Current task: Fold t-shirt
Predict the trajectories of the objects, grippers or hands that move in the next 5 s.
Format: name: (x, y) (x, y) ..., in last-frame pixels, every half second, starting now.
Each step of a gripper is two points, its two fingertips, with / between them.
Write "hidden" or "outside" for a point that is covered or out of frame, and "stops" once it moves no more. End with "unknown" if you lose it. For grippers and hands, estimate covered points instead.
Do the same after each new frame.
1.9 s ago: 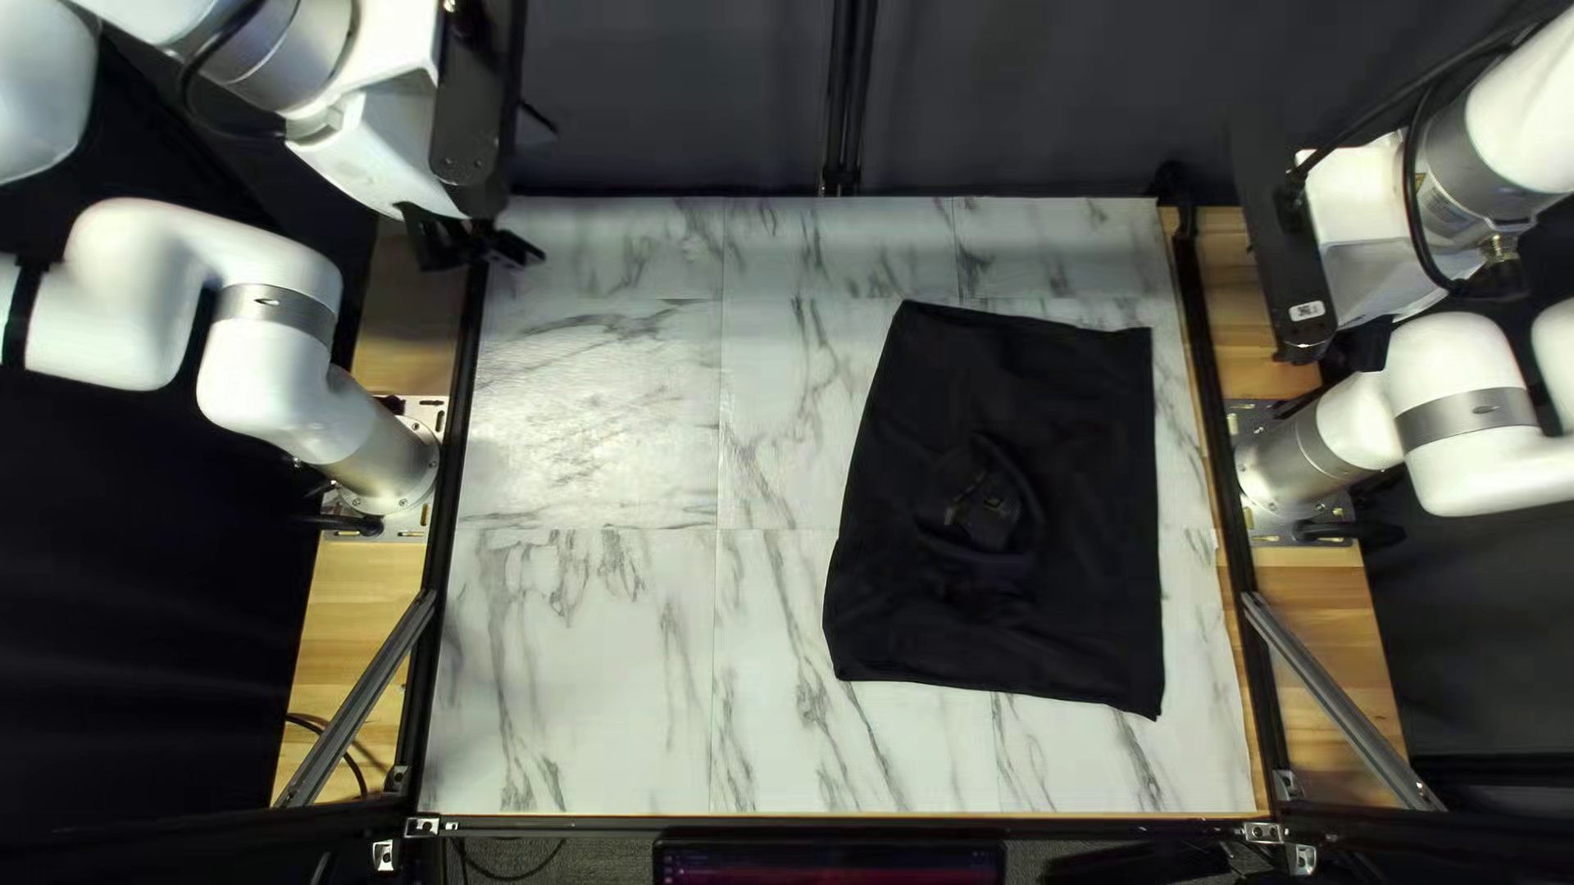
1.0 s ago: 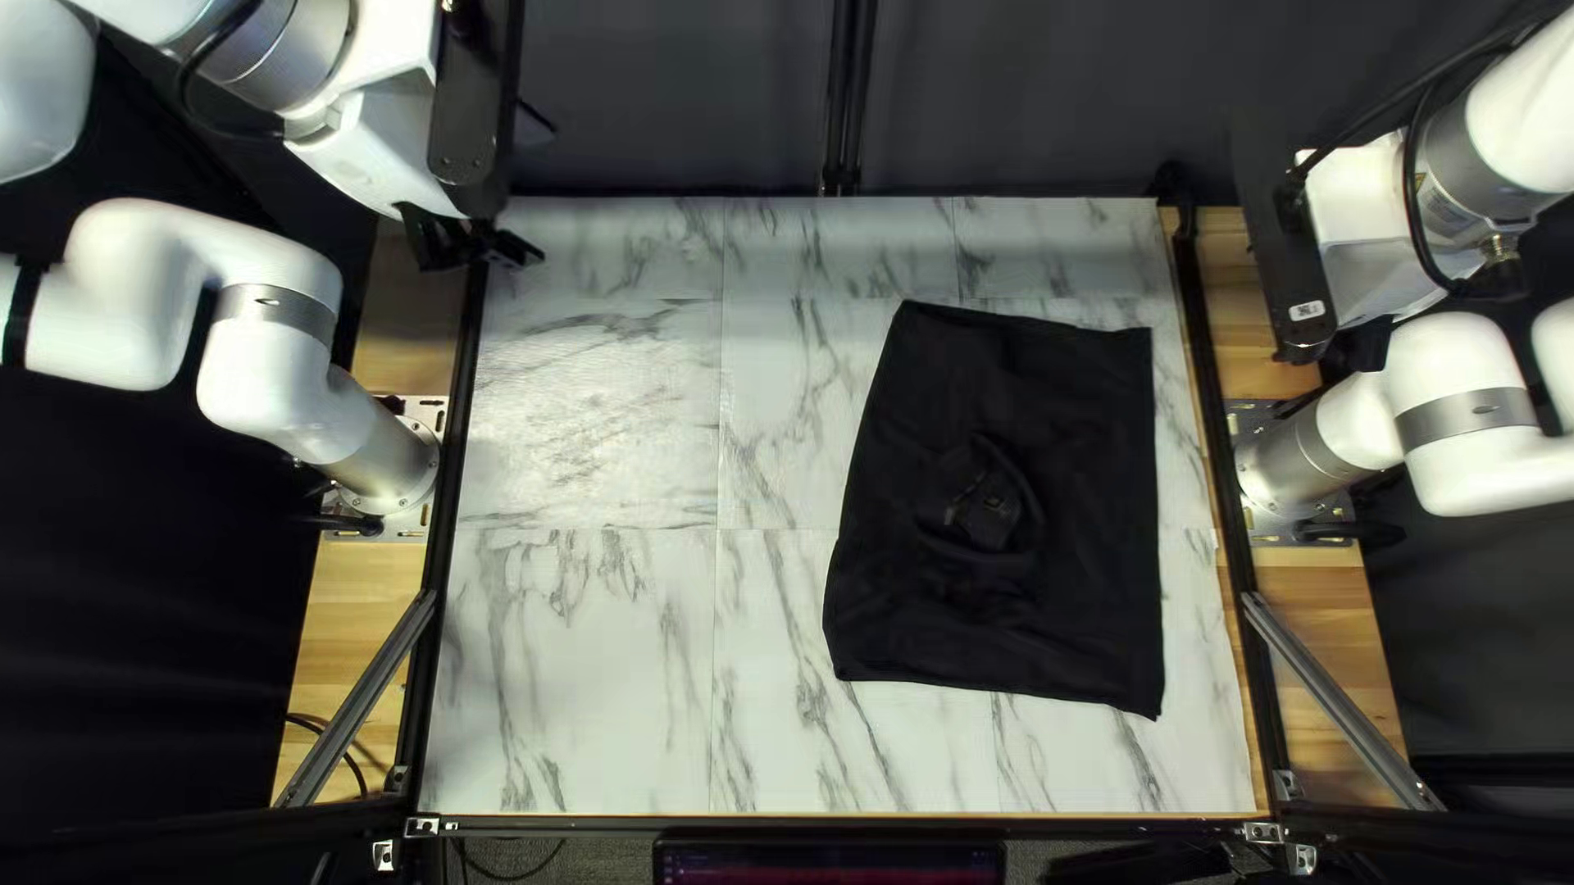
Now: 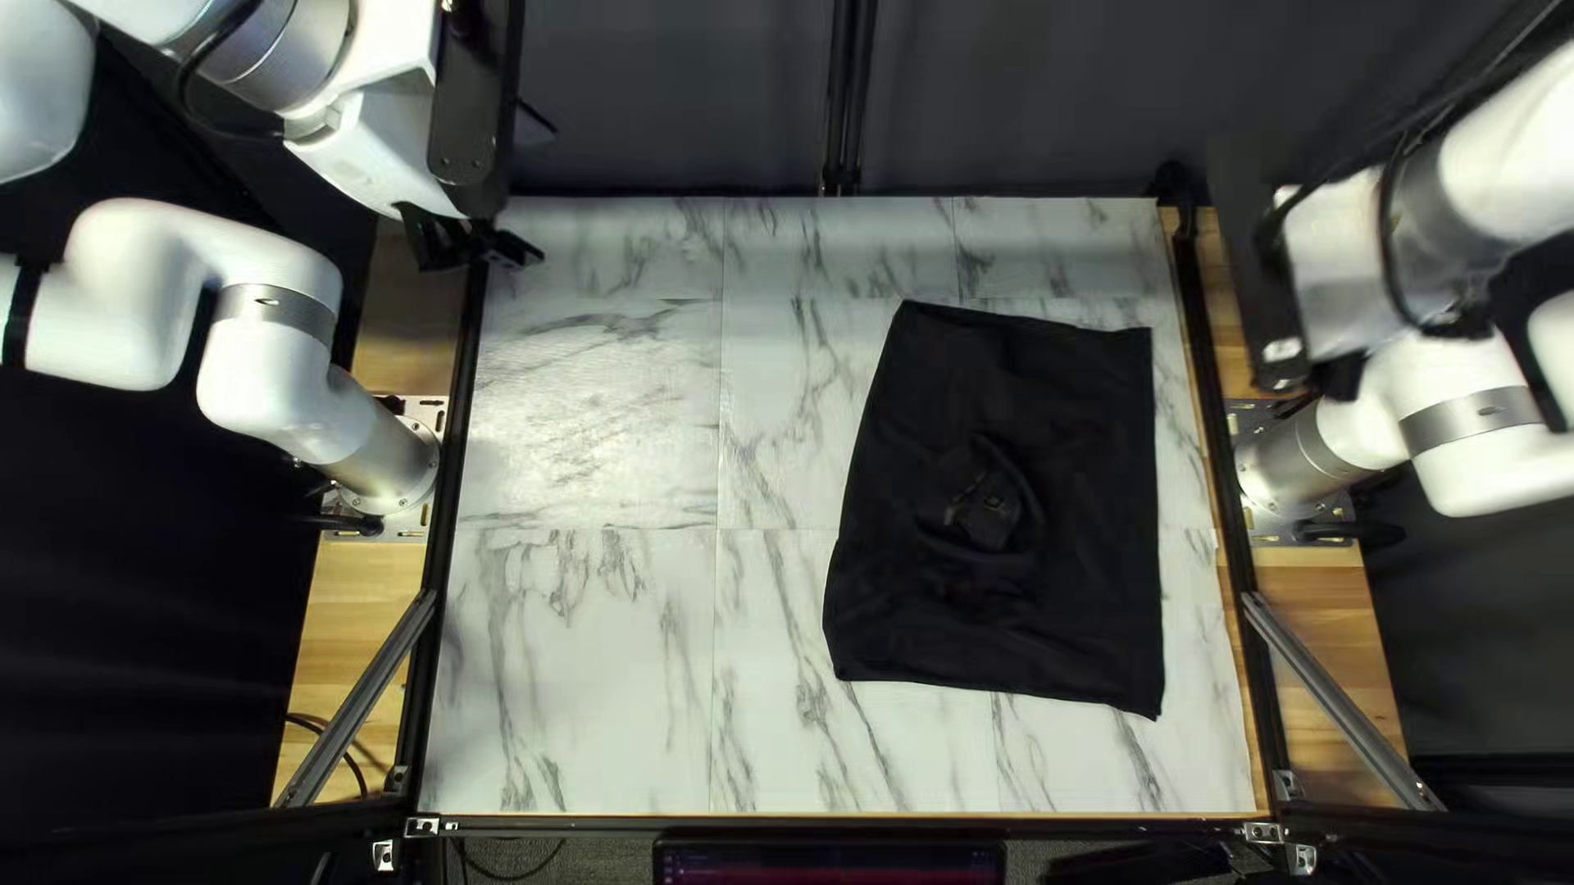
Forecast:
right gripper: (1235, 270)/(1257, 361) (1091, 363)/(1119, 447) (1082, 354)/(1122, 433) (1085, 357)/(1126, 434) (1062, 380)/(1105, 451) (1041, 402)/(1083, 465) (1045, 417)/(1070, 454) (1051, 411)/(1060, 424) (1036, 391)/(1043, 403) (1009, 377)/(1017, 389) (1010, 370)/(1017, 382)

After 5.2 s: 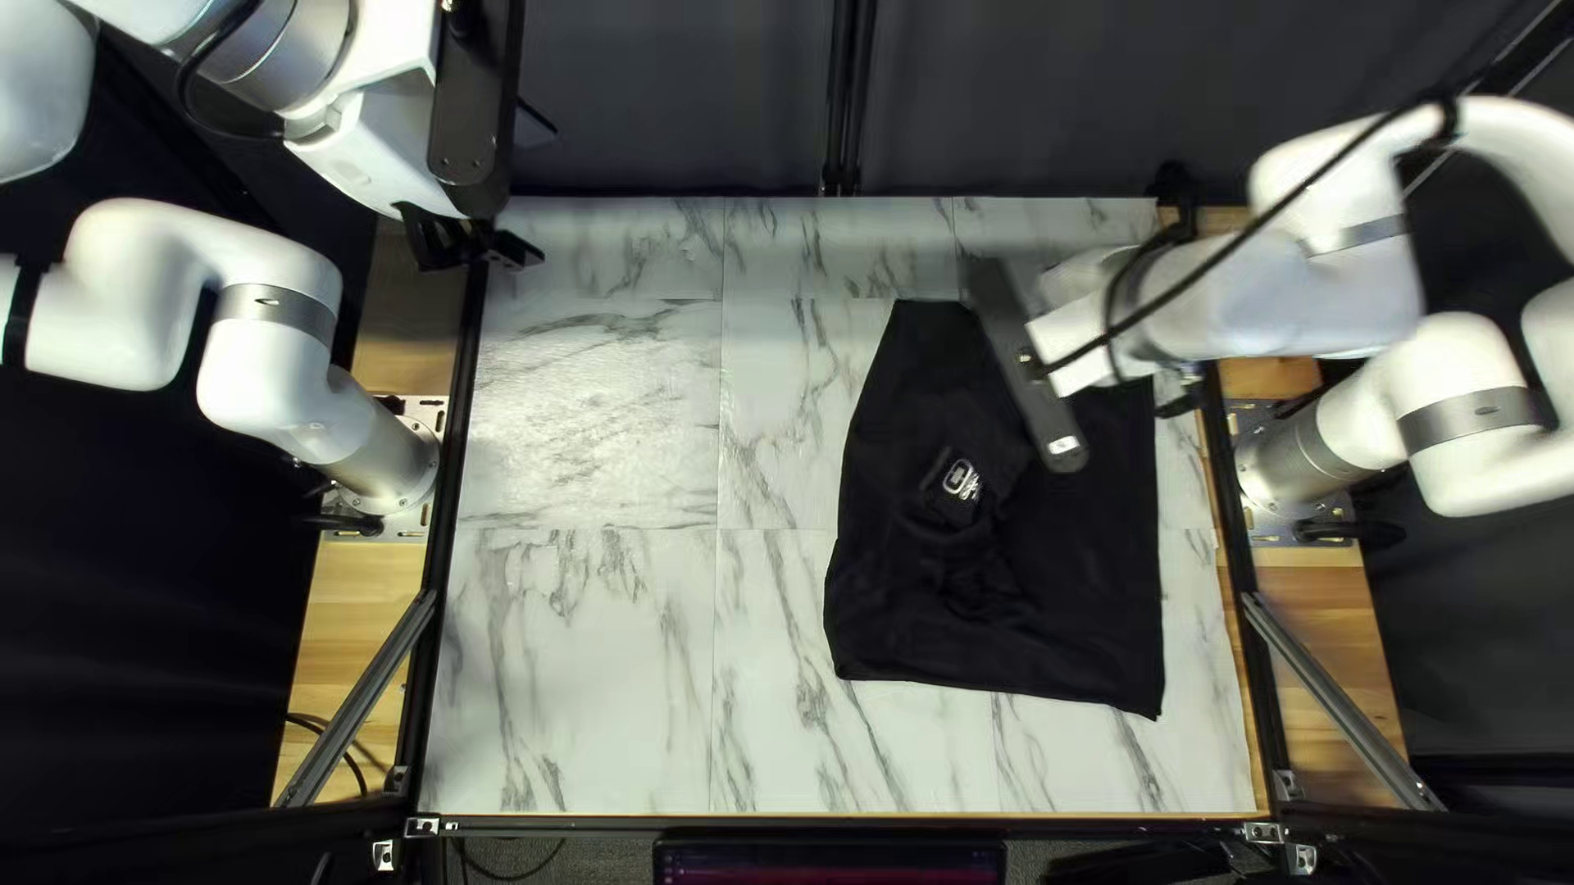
right gripper: (1011, 366)/(1018, 379) (1090, 376)/(1095, 389) (1086, 373)/(1097, 398) (1071, 363)/(1098, 423) (1034, 423)/(1075, 497) (1001, 481)/(1050, 549) (976, 521)/(1032, 580) (962, 517)/(1020, 572) (948, 509)/(1009, 561) (969, 528)/(987, 543) (948, 515)/(999, 549)

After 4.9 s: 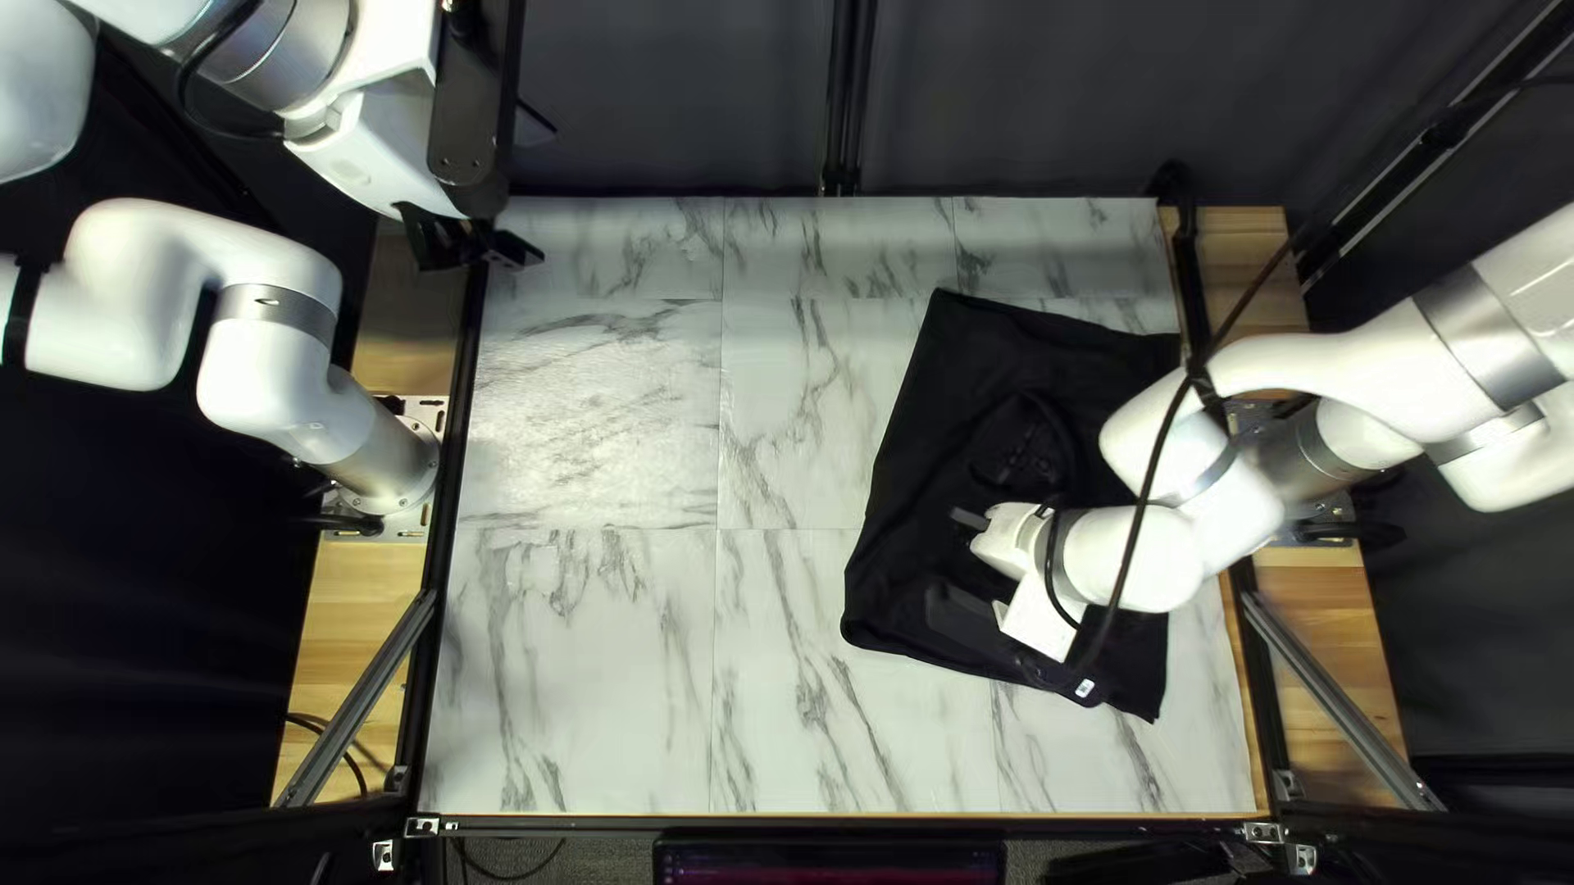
right gripper: (952, 511)/(1001, 546) (928, 533)/(989, 567) (959, 556)/(969, 563) (986, 523)/(996, 531) (1013, 490)/(1023, 500) (1027, 460)/(1037, 469) (1043, 494)/(1053, 504) (1073, 582)/(1083, 592) (1087, 620)/(1097, 630) (1094, 615)/(1104, 625) (1097, 591)/(1107, 601)

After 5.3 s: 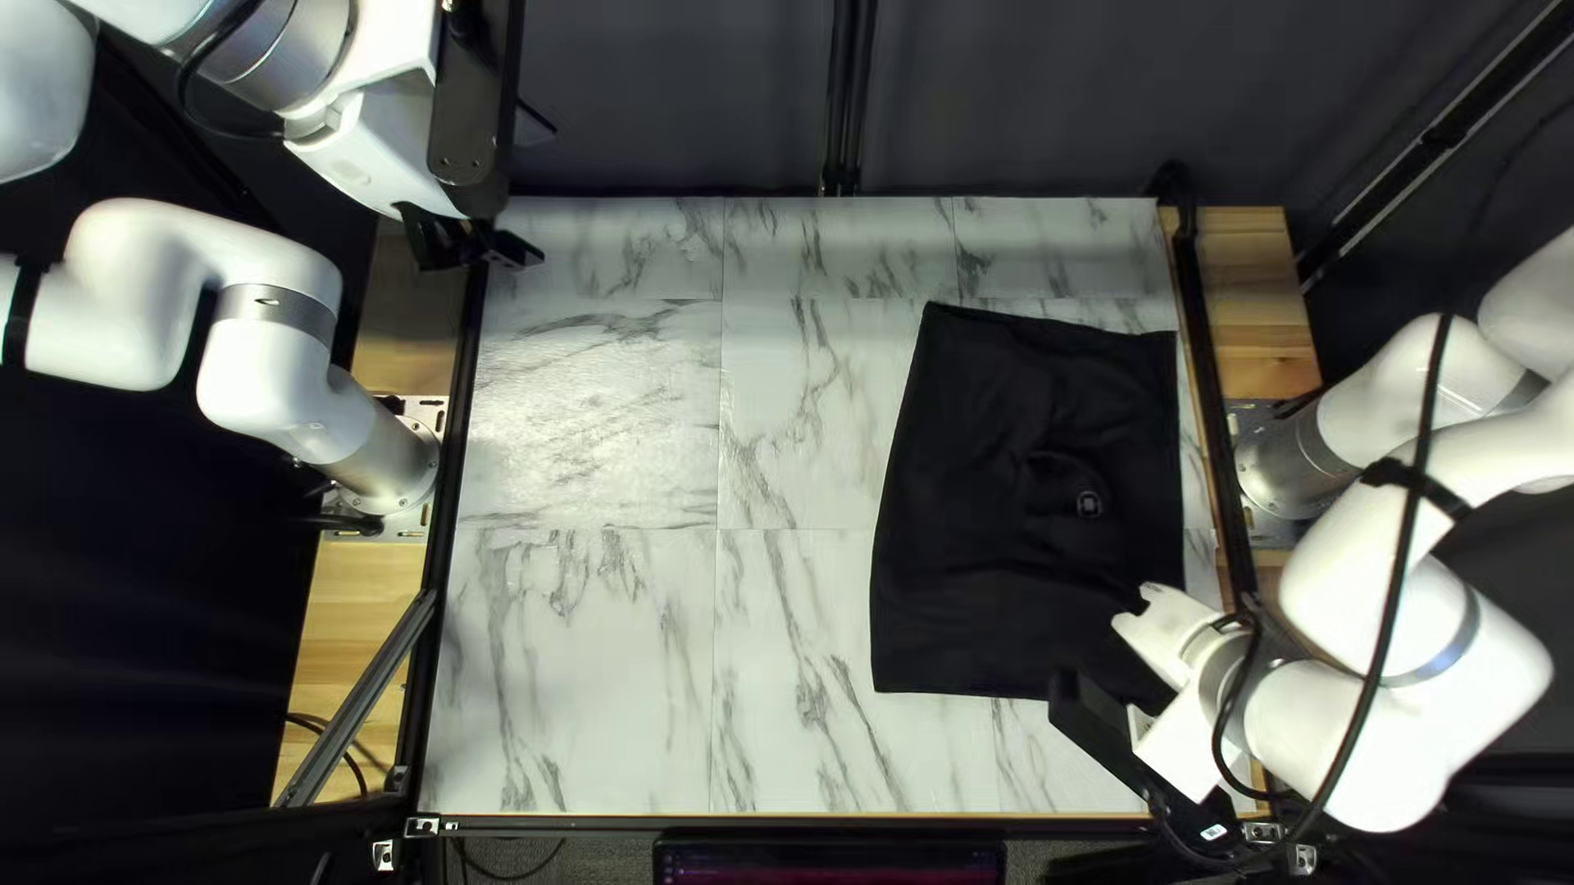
right gripper: (1099, 578)/(1109, 588) (1110, 600)/(1120, 610) (1118, 626)/(1128, 635) (1117, 645)/(1118, 664) (1131, 588)/(1087, 651) (1058, 605)/(1114, 669) (1068, 607)/(1110, 681) (1075, 616)/(1105, 689) (1079, 630)/(1097, 685) (1076, 643)/(1081, 655) (1071, 627)/(1076, 639)

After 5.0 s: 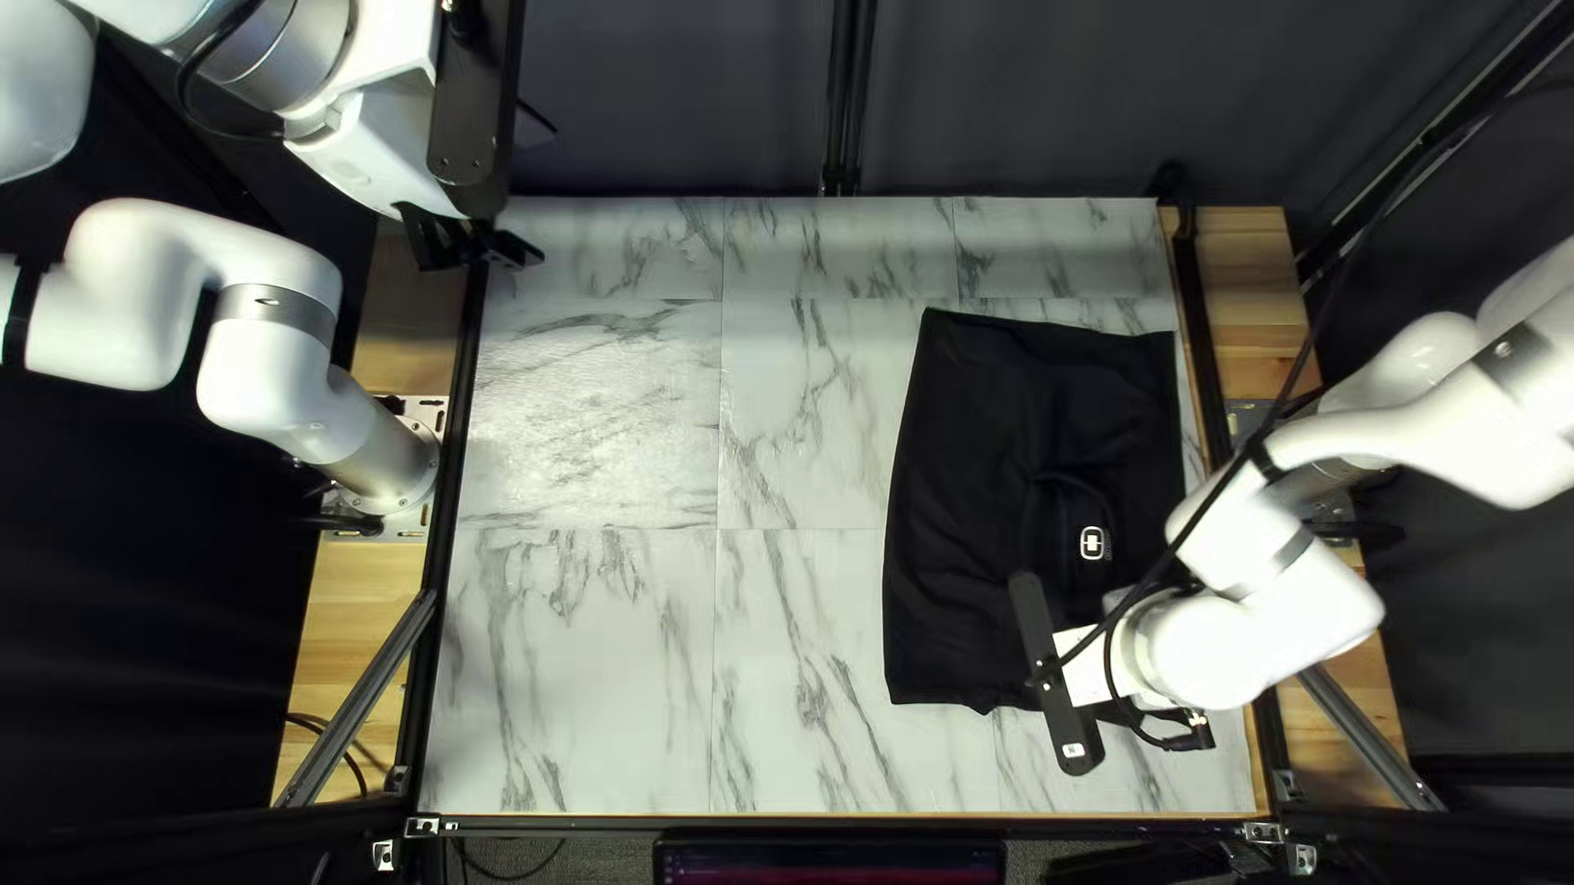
right gripper: (1072, 629)/(1077, 642) (1063, 582)/(1068, 594) (1057, 517)/(1062, 529) (1056, 482)/(1061, 494) (1056, 471)/(1061, 484) (1048, 484)/(1053, 496) (1067, 619)/(1072, 631) (1059, 666)/(1065, 681) (1069, 641)/(1088, 686) (1079, 616)/(1111, 691) (1060, 516)/(1103, 590)

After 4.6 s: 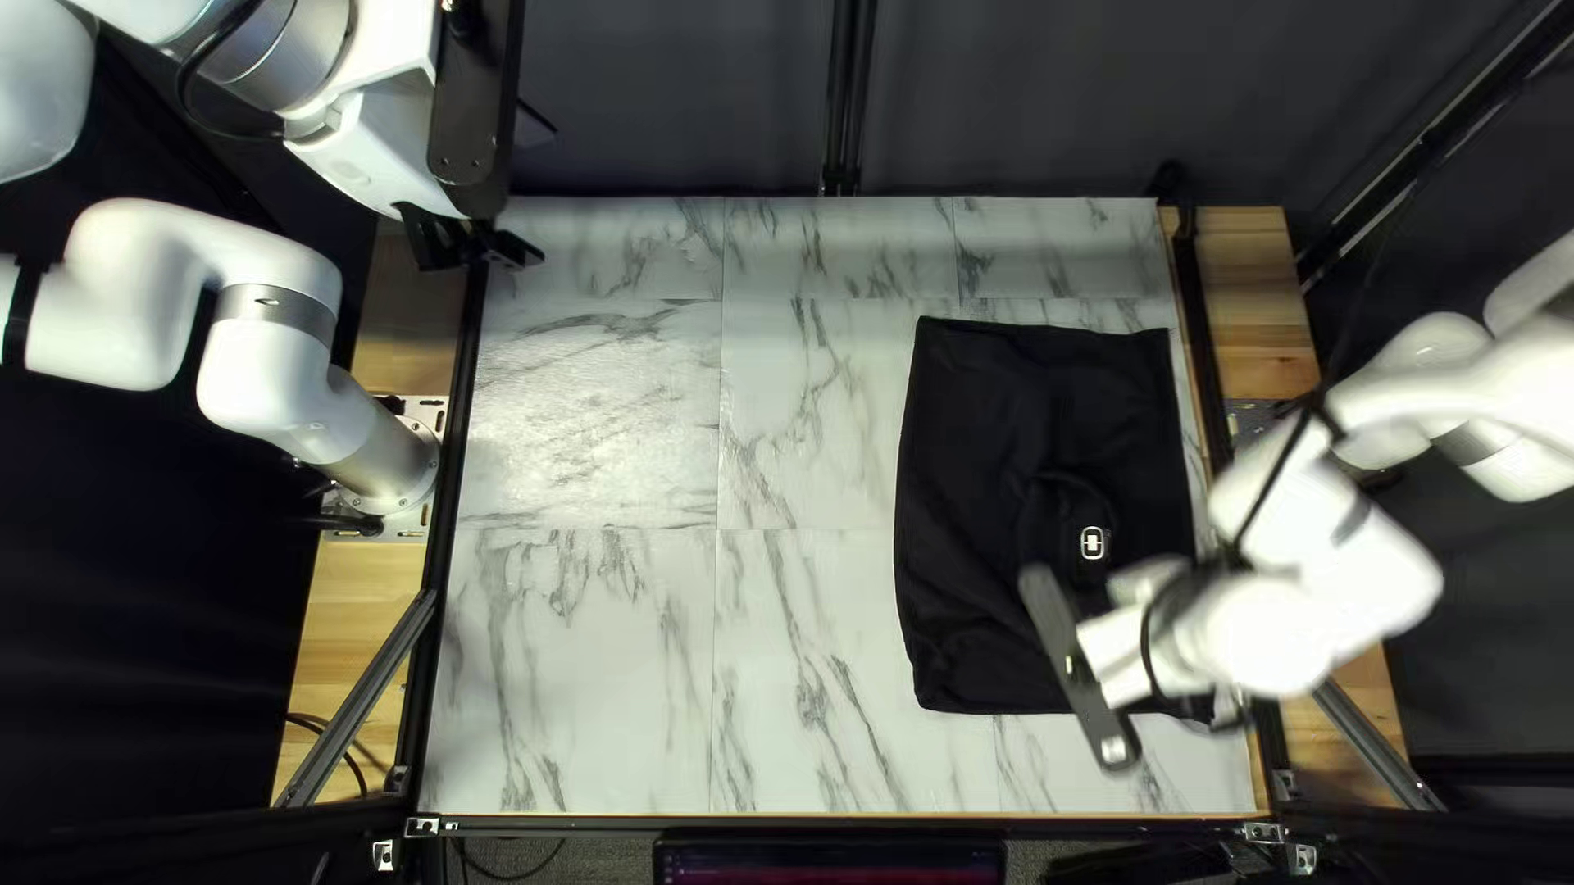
right gripper: (1077, 578)/(1109, 654) (1059, 513)/(1105, 585) (1068, 535)/(1121, 600) (1098, 550)/(1142, 618) (1121, 541)/(1152, 614) (1094, 556)/(1120, 628) (1069, 566)/(1090, 637) (1098, 577)/(1107, 625) (1152, 601)/(1143, 651) (1116, 527)/(1121, 598) (1075, 426)/(1102, 500)

